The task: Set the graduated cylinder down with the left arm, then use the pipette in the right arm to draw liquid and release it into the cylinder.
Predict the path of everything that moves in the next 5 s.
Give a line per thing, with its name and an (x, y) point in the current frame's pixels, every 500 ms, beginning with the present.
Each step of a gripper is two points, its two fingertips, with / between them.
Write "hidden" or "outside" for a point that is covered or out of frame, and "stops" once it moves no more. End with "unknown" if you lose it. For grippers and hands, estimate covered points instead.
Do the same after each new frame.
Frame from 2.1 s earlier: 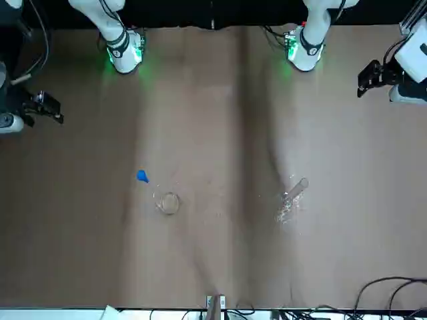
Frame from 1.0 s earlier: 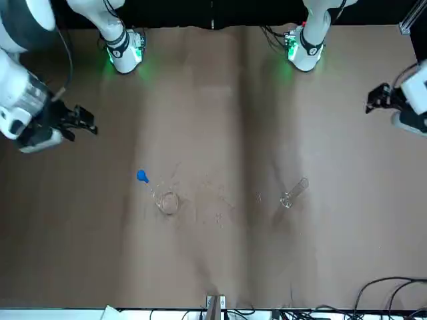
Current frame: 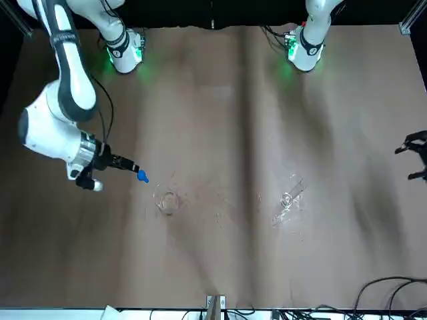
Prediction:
left gripper: (133, 165)/(139, 170) (137, 167)/(140, 172) (140, 170)/(142, 174) (143, 173)/(143, 176) stops
right gripper: (396, 152)/(408, 177) (369, 164)/(379, 190) (343, 177)/(351, 203) (318, 188)/(323, 215) (310, 187)/(315, 214) (301, 184)/(304, 211) (295, 183)/(298, 210) (293, 182)/(296, 209) (292, 182)/(294, 208) (287, 181)/(288, 206) (288, 184)/(289, 204)

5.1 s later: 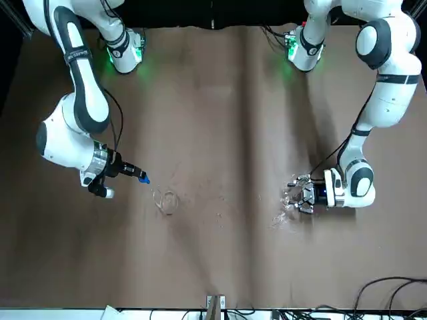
clear graduated cylinder: (295, 192) (295, 191) (295, 190) (294, 190) (288, 192) (265, 192) (232, 186) (215, 179) stops
left gripper: (144, 175)/(145, 177) (144, 175)/(145, 177) (144, 175)/(144, 178) (144, 175)/(144, 178) (144, 176)/(144, 178) (144, 176)/(144, 178) (143, 177)/(143, 179) (141, 178)/(141, 180) (139, 176)/(139, 179) (137, 174)/(137, 177) (135, 172)/(135, 175)
right gripper: (288, 185)/(290, 203) (290, 189)/(291, 199) (288, 188)/(290, 199) (287, 188)/(289, 198) (282, 189)/(283, 200) (260, 190)/(261, 200) (230, 185)/(229, 195) (214, 178)/(212, 187) (213, 177)/(211, 186) (218, 172)/(217, 197) (225, 179)/(227, 205)

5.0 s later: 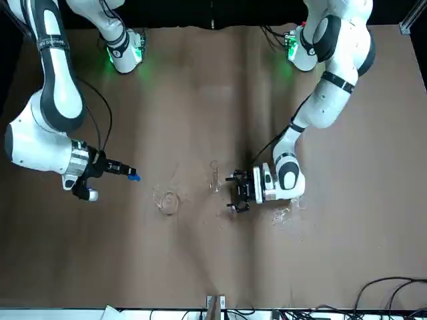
glass pipette with blue bulb: (147, 186) (146, 185) (145, 183) (143, 182) (143, 179) (147, 174) (153, 169) (158, 163) (164, 157) (170, 150) (177, 144)
left gripper: (135, 172)/(135, 175) (132, 171)/(132, 174) (130, 169)/(130, 172) (127, 167)/(127, 170) (127, 164)/(127, 168) (129, 159)/(129, 162) (134, 152)/(134, 156) (139, 146)/(139, 150) (145, 140)/(145, 143) (150, 133)/(150, 137) (158, 127)/(158, 130)
right gripper: (225, 179)/(227, 205) (261, 187)/(262, 215) (282, 183)/(286, 213) (311, 164)/(315, 172) (339, 143)/(339, 152) (346, 128)/(346, 140) (349, 126)/(350, 138) (351, 126)/(352, 138) (353, 127)/(355, 139) (350, 125)/(352, 138) (348, 124)/(350, 137)

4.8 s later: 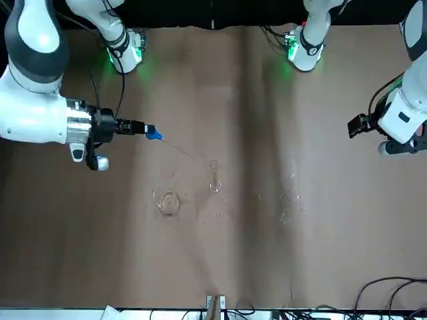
glass pipette with blue bulb: (173, 146) (182, 141) (184, 145) (185, 147) (187, 146) (187, 149) stops
left gripper: (153, 129)/(153, 133) (164, 124)/(164, 128) (165, 127)/(165, 131) (166, 129)/(166, 133) (168, 128)/(168, 132) (170, 130)/(170, 134) stops
right gripper: (348, 125)/(350, 137) (348, 123)/(349, 136) (348, 118)/(349, 131) (350, 113)/(350, 127) stops

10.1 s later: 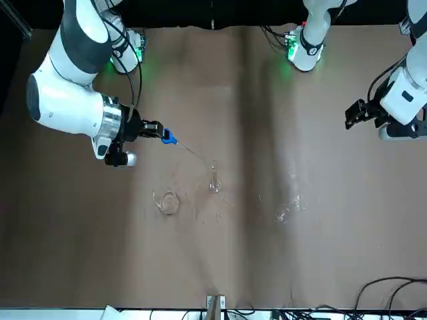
glass pipette with blue bulb: (187, 149) (186, 146) (183, 144) (167, 159) (155, 169) (147, 175) (139, 182) (143, 183) (146, 185) (148, 187) (150, 189)
left gripper: (167, 134)/(167, 137) (166, 131)/(166, 135) (163, 130)/(163, 133) (143, 140)/(143, 144) (130, 150)/(130, 153) (123, 158)/(123, 161) (117, 166)/(117, 169) (125, 168)/(125, 171) (129, 169)/(129, 172) (135, 168)/(133, 172) (142, 166)/(139, 171)

